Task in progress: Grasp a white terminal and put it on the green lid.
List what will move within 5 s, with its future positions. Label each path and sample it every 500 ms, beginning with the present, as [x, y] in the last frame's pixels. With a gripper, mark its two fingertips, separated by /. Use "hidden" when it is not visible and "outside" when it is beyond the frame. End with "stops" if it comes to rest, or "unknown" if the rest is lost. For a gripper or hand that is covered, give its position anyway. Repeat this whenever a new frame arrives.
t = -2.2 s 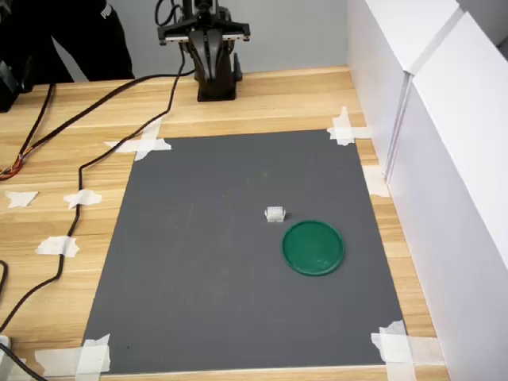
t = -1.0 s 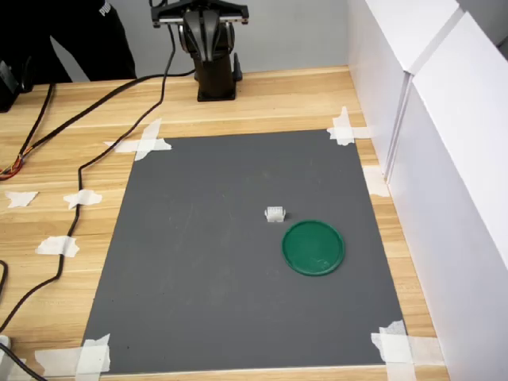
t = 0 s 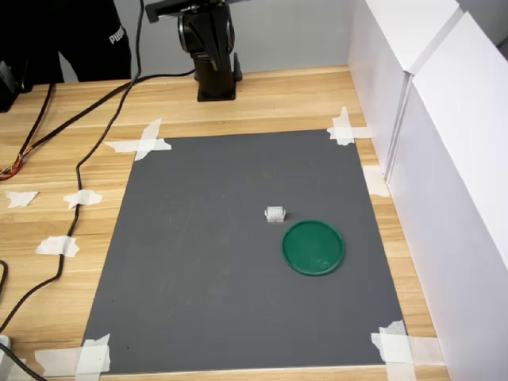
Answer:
gripper: [223, 71]/[222, 71] [253, 73]/[213, 90] [285, 66]/[233, 91] [292, 110]/[241, 134] [292, 155]/[246, 176] [301, 170]/[256, 189] [298, 186]/[256, 203] [300, 194]/[258, 210] [300, 202]/[258, 216] [298, 208]/[258, 221] [286, 213]/[262, 220]

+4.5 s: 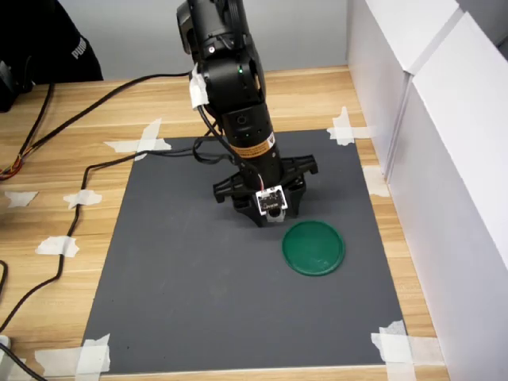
white terminal: [275, 214] [274, 214] [277, 214] [299, 214] [306, 229] [311, 234] [310, 236] [308, 239] stops
gripper: [298, 208]/[258, 221] [286, 213]/[262, 220] [288, 210]/[267, 219] [314, 205]/[298, 221] [311, 225]/[297, 241] [314, 228]/[303, 246] [316, 226]/[300, 249] [326, 218]/[307, 241] [303, 131]/[298, 134] [269, 31]/[269, 31] [236, 20]/[236, 20]

